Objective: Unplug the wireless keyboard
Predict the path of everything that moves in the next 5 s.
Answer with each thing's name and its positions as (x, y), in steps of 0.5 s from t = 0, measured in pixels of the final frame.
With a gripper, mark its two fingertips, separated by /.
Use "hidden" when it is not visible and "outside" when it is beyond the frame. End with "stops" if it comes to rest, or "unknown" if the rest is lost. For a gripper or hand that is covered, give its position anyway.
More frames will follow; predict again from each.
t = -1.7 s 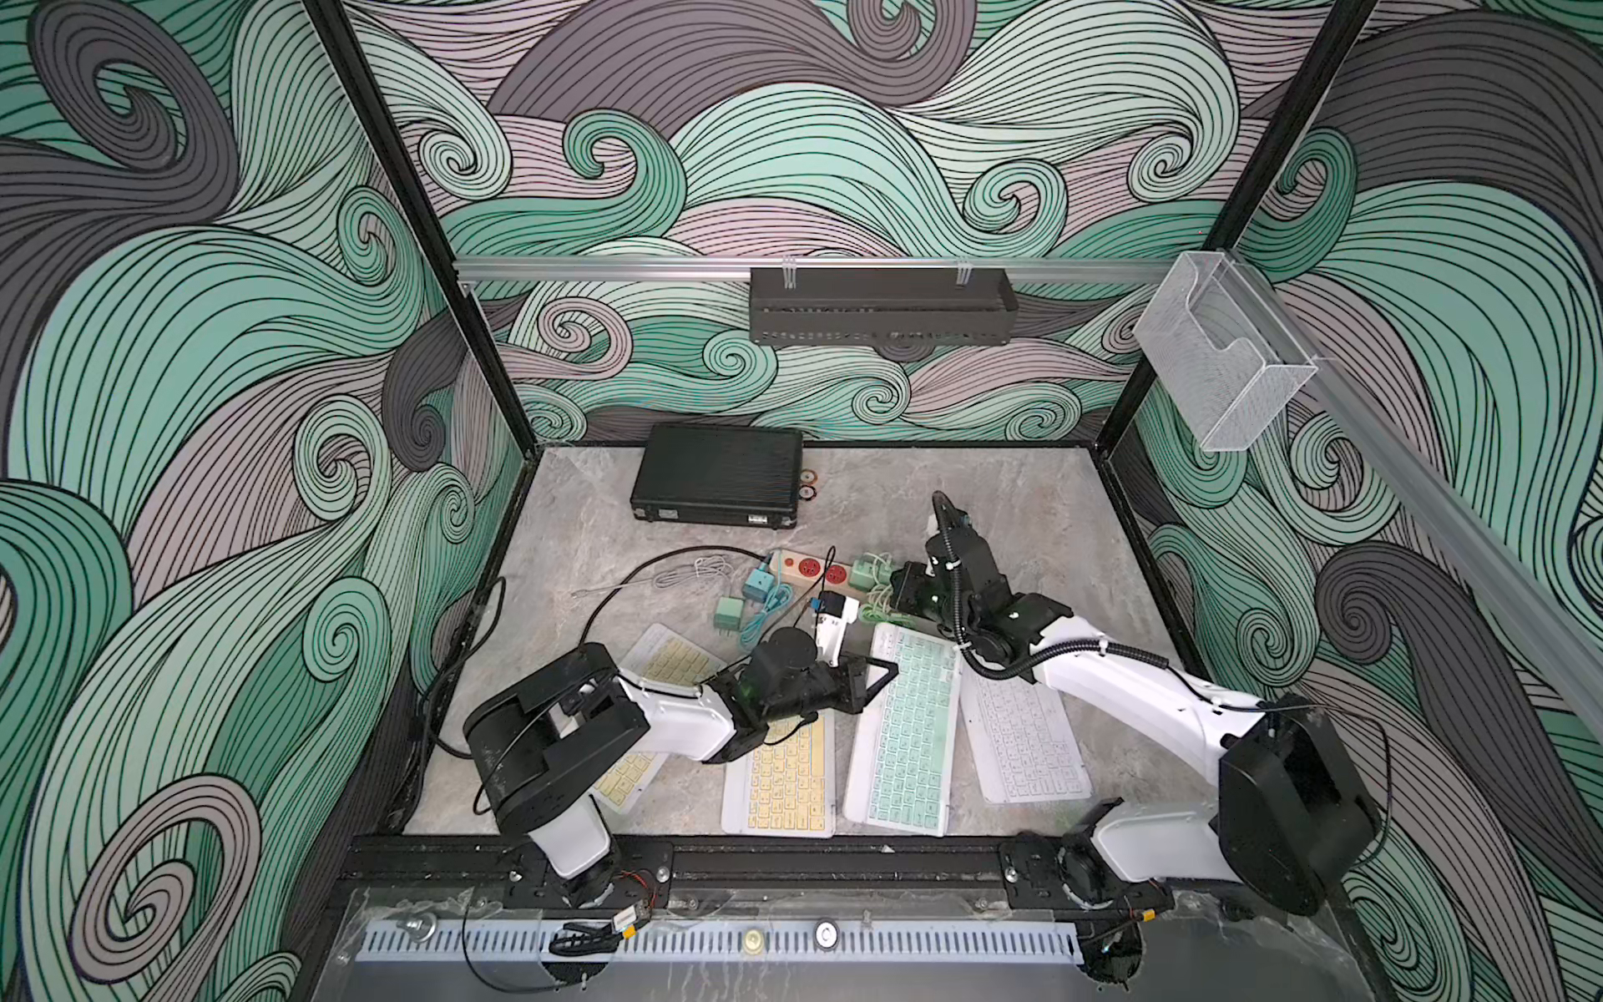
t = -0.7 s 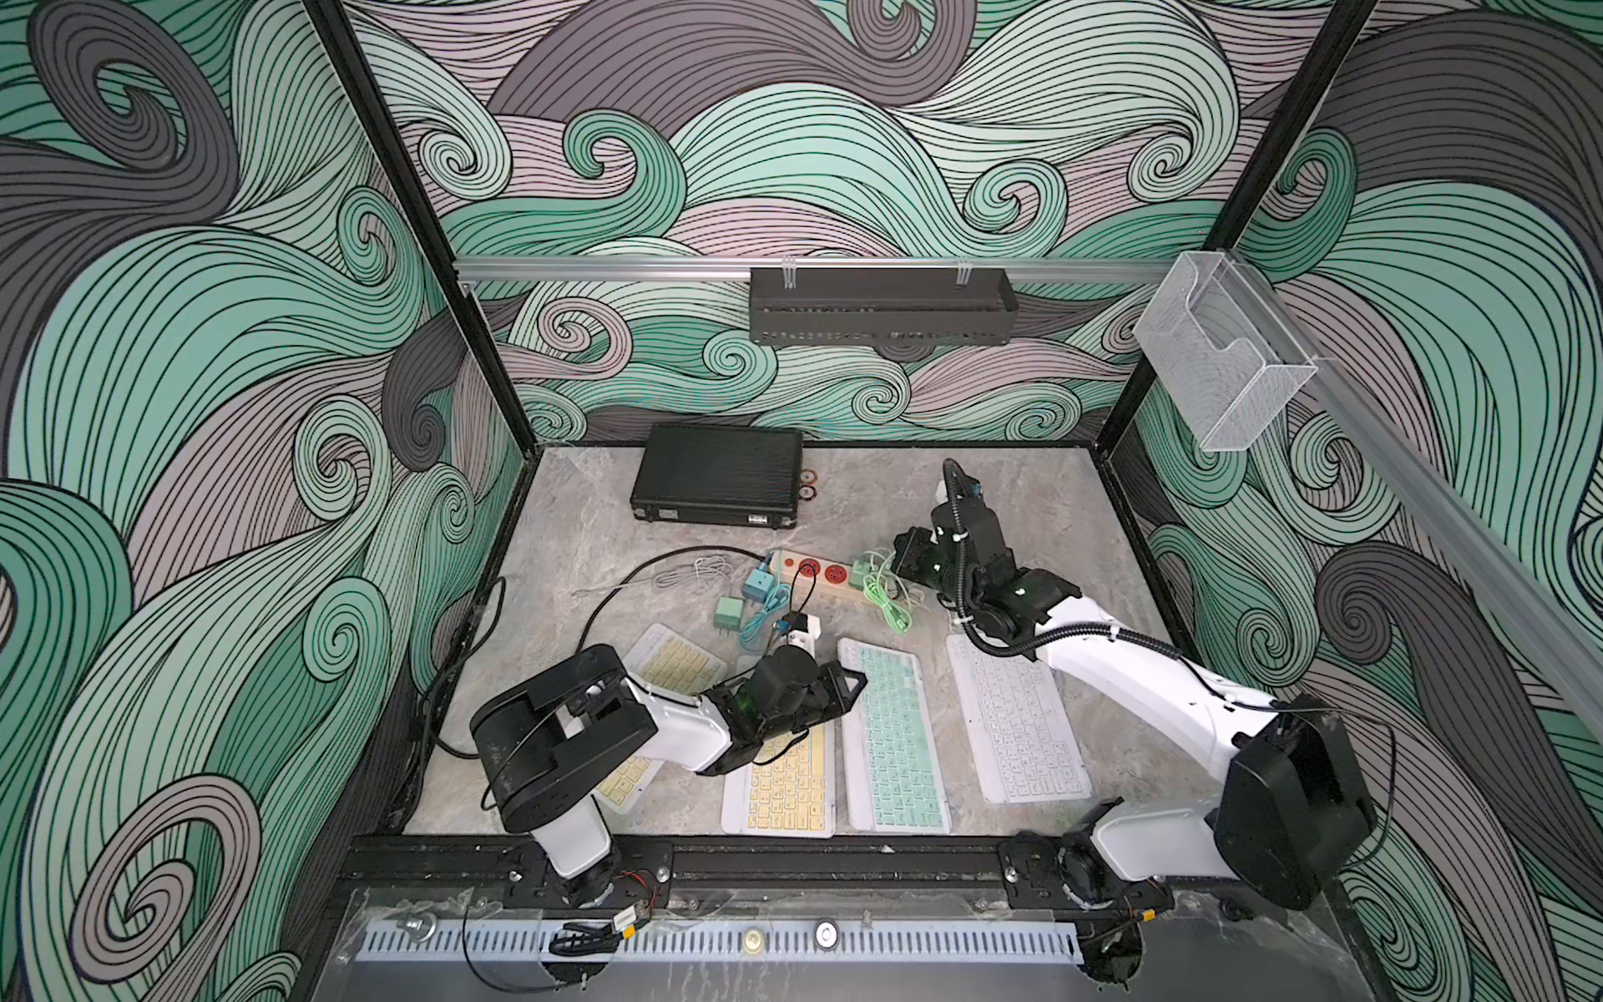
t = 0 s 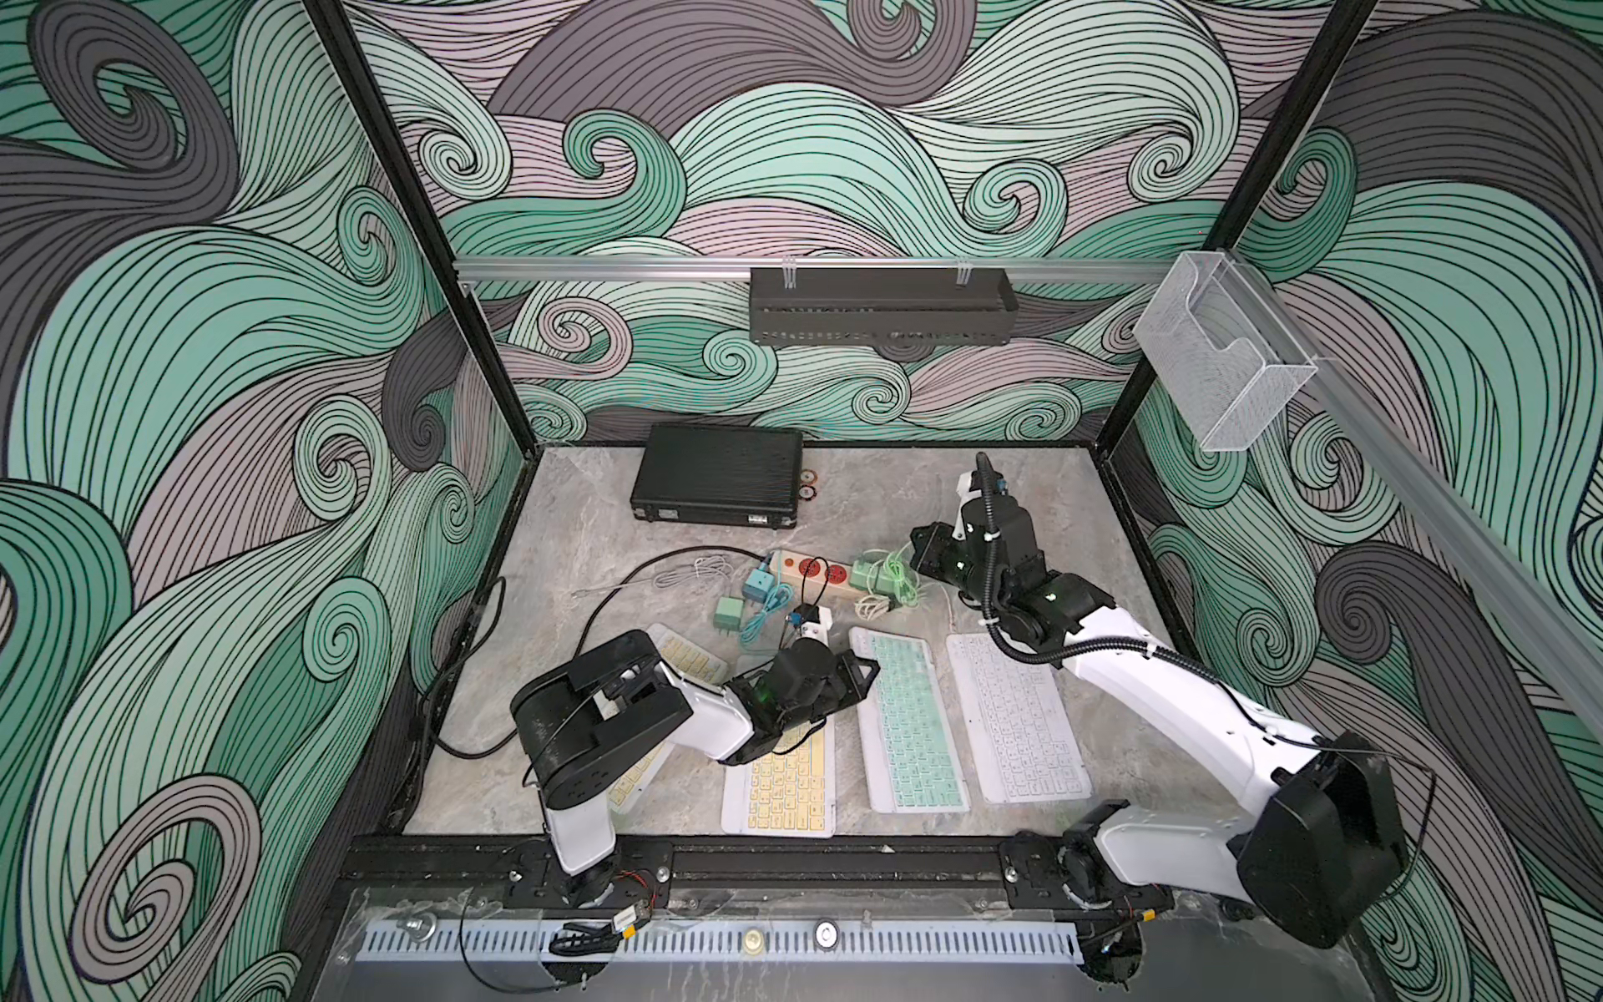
light green cable: (894, 579) (894, 579) (894, 579) (893, 580) (879, 587) (858, 604) (858, 617) stops
robot's left gripper: (874, 669)/(876, 669) (870, 675)/(871, 674) (850, 692)/(863, 687) (835, 692)/(863, 688) (799, 628)/(829, 625) (818, 599)/(825, 597) (831, 605)/(837, 604) (851, 597)/(856, 596) (843, 605)/(849, 604) (811, 589)/(817, 589) (800, 585)/(807, 585)
robot's right gripper: (914, 533)/(919, 535) (912, 537)/(917, 539) (909, 539)/(914, 541) (908, 540)/(913, 542) (878, 545)/(883, 546) (865, 587)/(870, 587) (861, 591)/(874, 591) (888, 585)/(912, 586) (901, 562)/(920, 561) (857, 516)/(885, 495) (837, 524)/(850, 507)

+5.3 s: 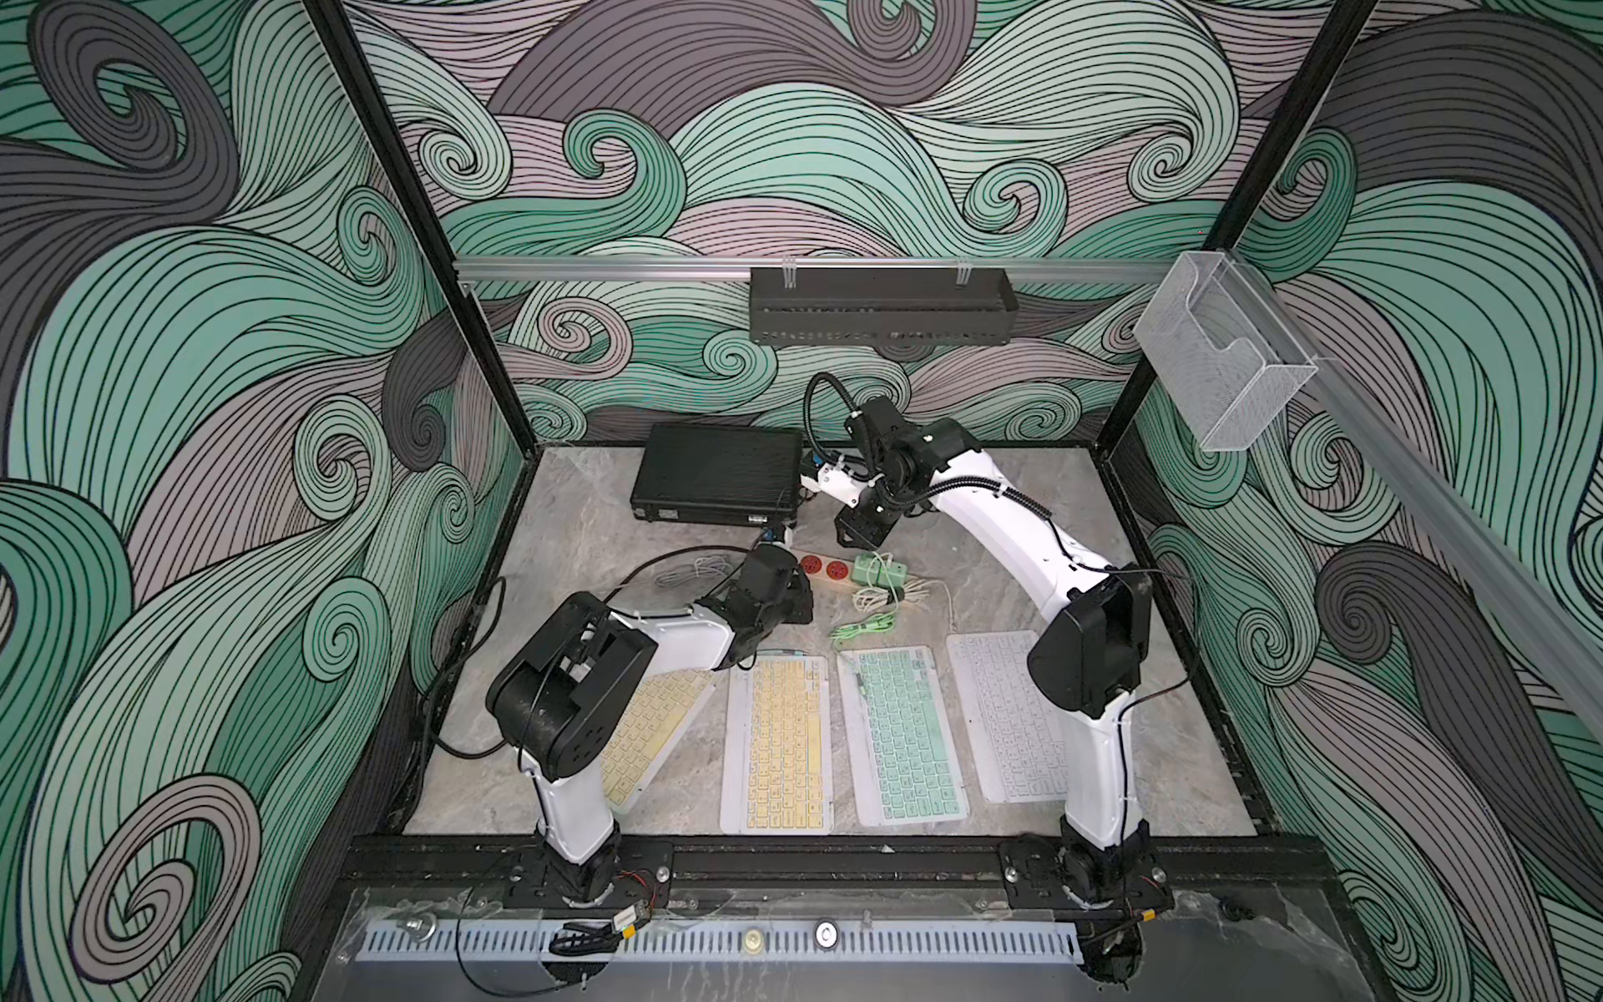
robot's left gripper: (798, 585)/(805, 585) (795, 586)/(801, 585) (791, 583)/(797, 582) (791, 582)/(797, 581) (790, 582)/(796, 581) (800, 580)/(800, 580) (814, 569)/(814, 569) (827, 563)/(827, 563) stops
robot's right gripper: (843, 543)/(854, 528) (851, 566)/(862, 549) (854, 578)/(864, 560) stops

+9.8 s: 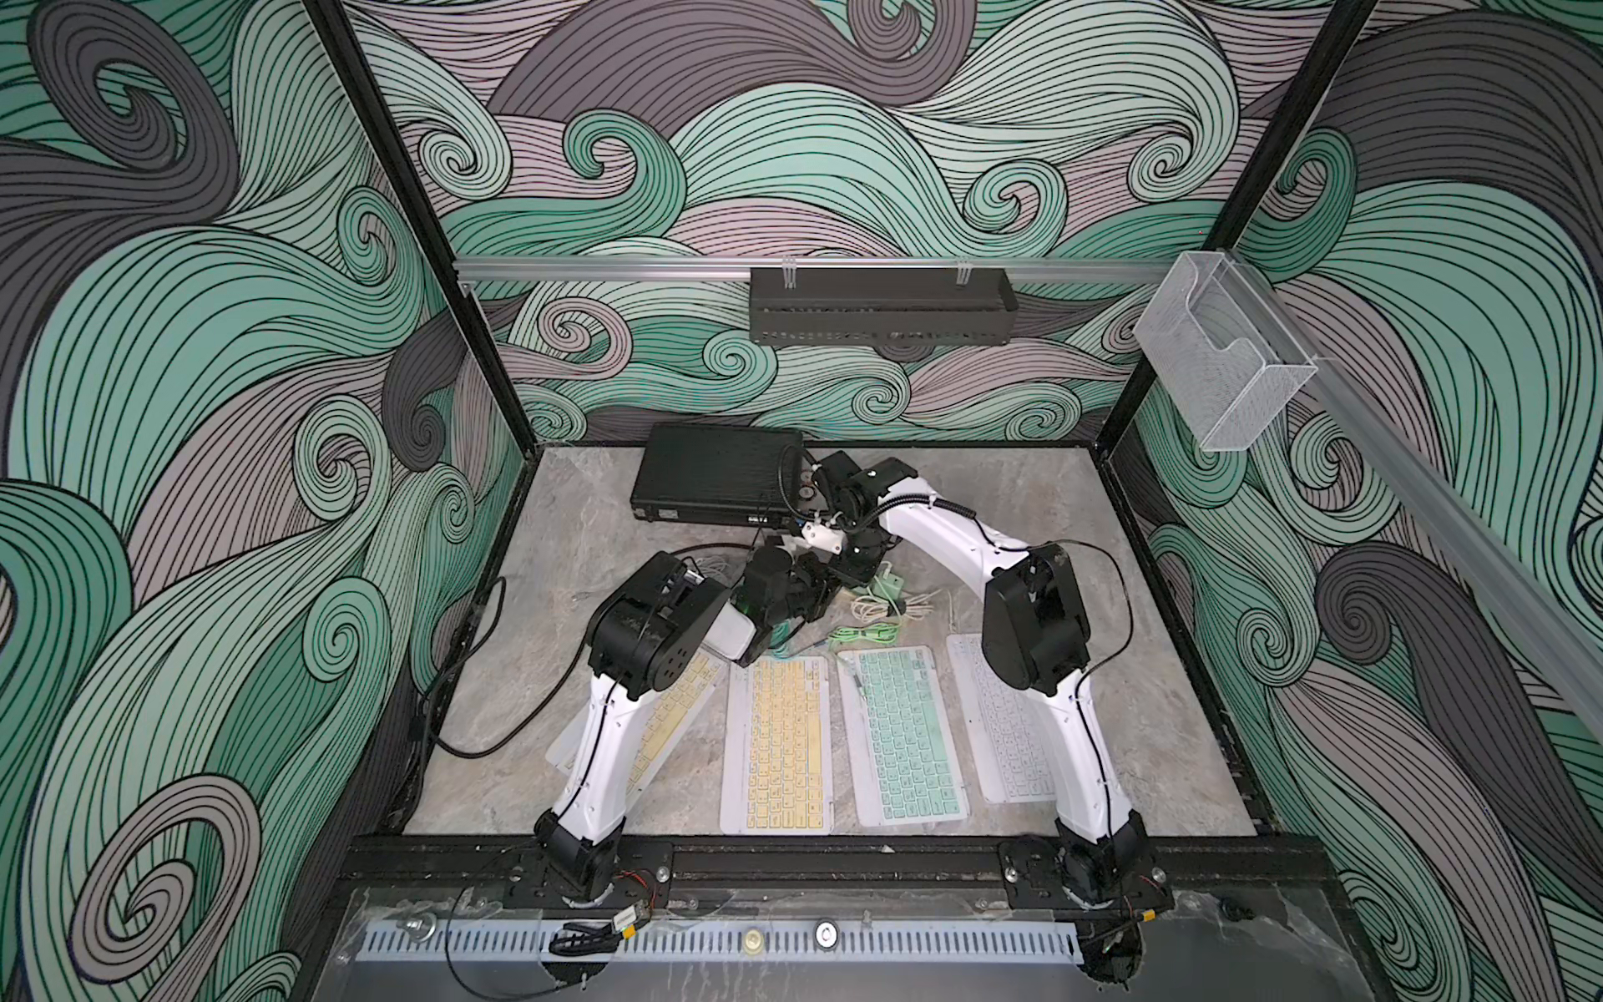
green charger plug: hidden hidden hidden hidden (859, 531) (857, 529) (799, 513) hidden hidden hidden hidden
light green cable: (864, 634) (864, 636) (864, 636) (866, 631) (878, 618) (886, 612) (819, 597) (822, 606) (818, 630) (816, 642) (827, 631)
robot's left gripper: (849, 575)/(849, 575) (849, 574)/(849, 574) (849, 573)/(849, 573) (846, 575)/(846, 575) (842, 574)/(842, 574) (797, 595)/(803, 591) (722, 586)/(728, 583) (766, 598)/(766, 598) (778, 614)/(778, 614) stops
robot's right gripper: (849, 584)/(855, 572) (844, 584)/(851, 574) (848, 585)/(854, 573) (848, 561)/(855, 550) (849, 542)/(858, 530) (860, 538)/(872, 524) (791, 509)/(804, 495) (785, 524)/(797, 512) (793, 561)/(806, 550) (793, 608)/(803, 597) (813, 605)/(822, 595)

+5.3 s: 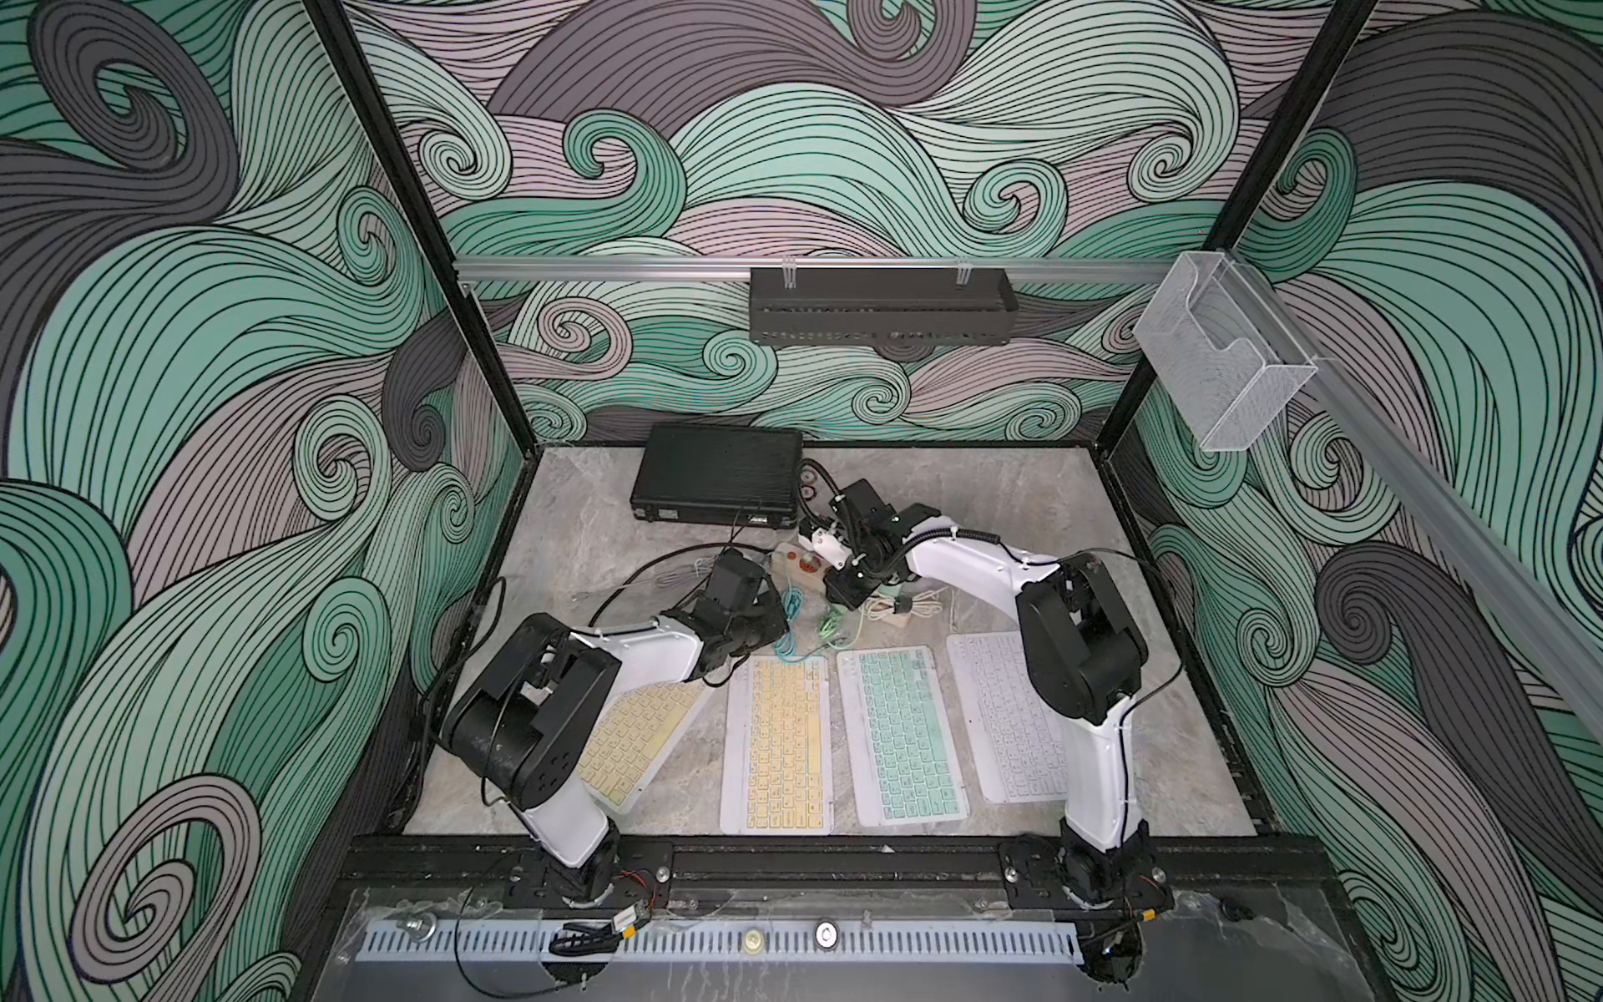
robot's right gripper: (833, 597)/(842, 588) (843, 581)/(851, 571) (840, 596)/(846, 585) (826, 609)/(830, 597) (821, 601)/(826, 587) (817, 581)/(831, 556) (865, 608)/(883, 595) (868, 621)/(887, 613) (837, 598)/(844, 595) (812, 604)/(837, 591) (848, 571)/(896, 552)

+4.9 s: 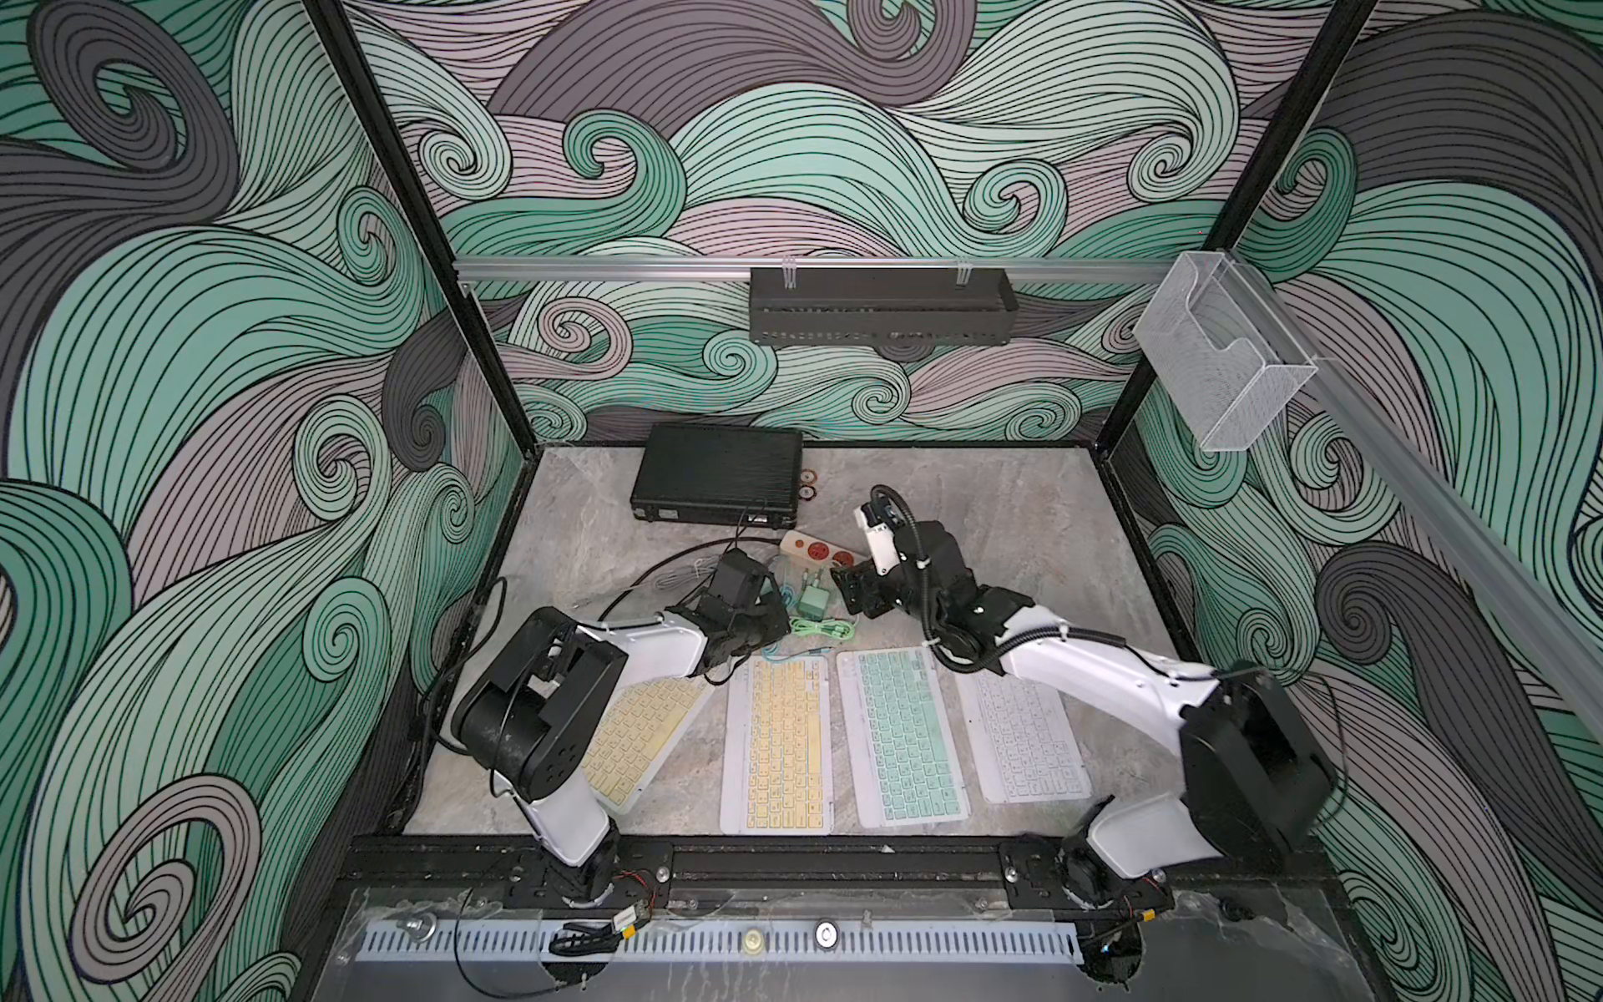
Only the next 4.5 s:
robot's left gripper: (785, 620)/(785, 620) (795, 606)/(795, 606) (799, 610)/(813, 610) (798, 609)/(812, 610) (800, 606)/(813, 606) (801, 606)/(813, 606) (802, 606)/(813, 606) (802, 605)/(812, 605) (806, 604)/(816, 604) (855, 641)/(867, 641)
robot's right gripper: (833, 573)/(876, 553) (934, 570)/(995, 571) (954, 597)/(1016, 602) (943, 607)/(976, 607) (938, 626)/(963, 626) (937, 629)/(958, 628) (940, 626)/(953, 626) (945, 624)/(949, 624) (946, 616)/(950, 617) (958, 612)/(962, 613)

